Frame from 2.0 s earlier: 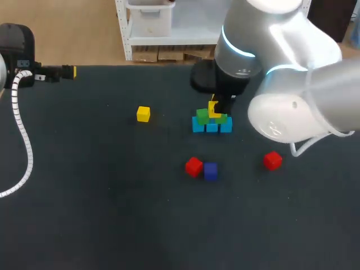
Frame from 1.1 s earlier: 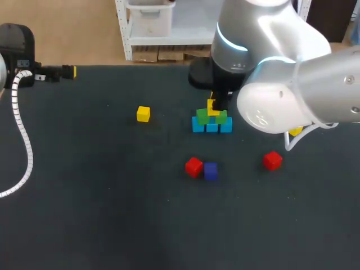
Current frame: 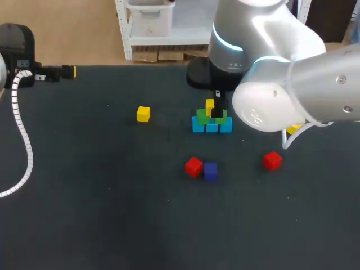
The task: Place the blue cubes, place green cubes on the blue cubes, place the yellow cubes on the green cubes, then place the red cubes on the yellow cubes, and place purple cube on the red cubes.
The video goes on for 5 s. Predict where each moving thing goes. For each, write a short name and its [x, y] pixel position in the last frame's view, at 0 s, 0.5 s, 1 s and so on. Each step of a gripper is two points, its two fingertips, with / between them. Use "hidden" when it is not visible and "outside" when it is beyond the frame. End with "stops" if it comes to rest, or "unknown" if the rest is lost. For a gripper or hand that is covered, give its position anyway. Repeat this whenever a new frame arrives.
yellow cube: [295, 127] [295, 127] [295, 127] [295, 127] [294, 127] [292, 127] [287, 122] [271, 111] [248, 103] [238, 104] [231, 106]
robot's right gripper: [215, 116]/[214, 91] [238, 110]/[241, 81] [287, 118]/[296, 92] [297, 139]/[308, 115] [298, 138]/[304, 124] [297, 132]/[301, 123] [295, 129]/[298, 121] [279, 109]/[280, 100] [256, 102]/[253, 92] [243, 106]/[239, 98] [236, 109]/[232, 101]

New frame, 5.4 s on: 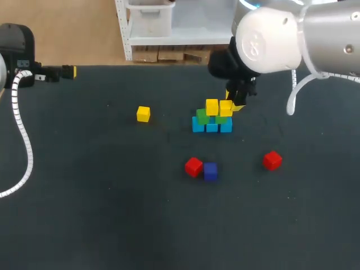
robot's right gripper: [234, 109]/[230, 102] [233, 110]/[229, 102] [233, 109]/[229, 102] [236, 115]/[227, 97] [233, 110]/[229, 102] [236, 113]/[227, 97] [237, 111]/[231, 95] [236, 109]/[231, 98] [235, 108]/[231, 97] [234, 108]/[229, 95] [235, 113]/[227, 90]

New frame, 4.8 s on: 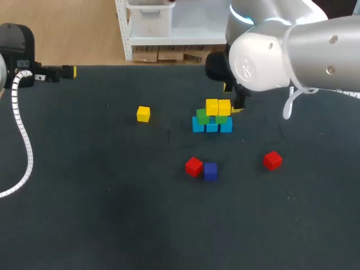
robot's left gripper: [40, 68]/[73, 72] [40, 68]/[73, 72] [40, 68]/[73, 72] [40, 68]/[73, 72] [40, 68]/[73, 72] [40, 68]/[73, 72] [40, 68]/[73, 72] [40, 68]/[73, 72] [69, 68]/[97, 83] [100, 94]/[116, 120] [124, 102]/[124, 131]
robot's right gripper: [235, 110]/[228, 92] [239, 111]/[231, 87] [254, 92]/[252, 67] [271, 80]/[280, 56] [291, 72]/[307, 49] [300, 74]/[318, 51] stops

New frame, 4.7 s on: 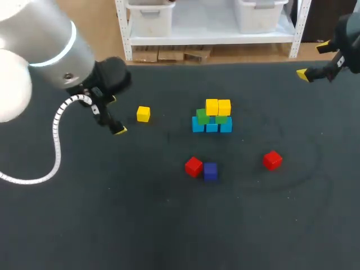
yellow cube: [143, 114] [143, 114] [143, 114] [143, 114] [143, 114] [145, 110] [146, 107] [158, 104] [176, 102] [192, 104] [197, 109]
robot's left gripper: [111, 101]/[121, 129] [132, 102]/[125, 131] [148, 98]/[134, 121] [139, 105]/[131, 124] [147, 104]/[142, 124] [147, 107]/[144, 123] [142, 105]/[141, 113] [157, 86]/[158, 93] [182, 82]/[184, 89] [193, 97]/[194, 104] [198, 104]/[198, 111]

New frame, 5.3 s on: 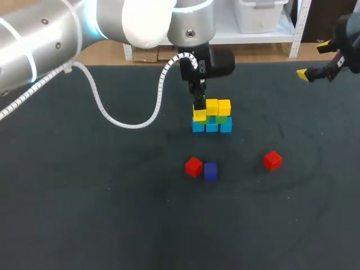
robot's left gripper: [201, 106]/[201, 113] [202, 106]/[202, 113] [202, 103]/[202, 111] [202, 101]/[202, 109] [202, 102]/[203, 109] [202, 100]/[203, 111] [197, 87]/[202, 107] [180, 83]/[192, 104] [169, 112]/[183, 135] [175, 129]/[191, 154] [176, 144]/[194, 167]

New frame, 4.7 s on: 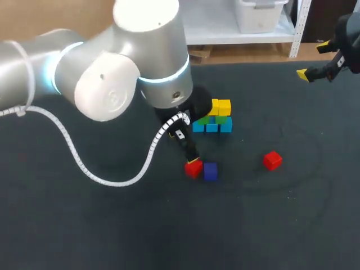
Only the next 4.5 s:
red cube: [194, 167] [194, 167] [194, 167] [190, 159] [178, 145] [174, 112] [192, 106] [205, 100] [205, 101] [208, 99]
robot's left gripper: [174, 135]/[190, 160] [177, 146]/[196, 168] [177, 149]/[196, 171] [181, 153]/[191, 164] [172, 140]/[177, 149] [168, 103]/[169, 114] [190, 97]/[190, 107] [203, 93]/[203, 103] [202, 95]/[202, 105] [204, 91]/[204, 100]

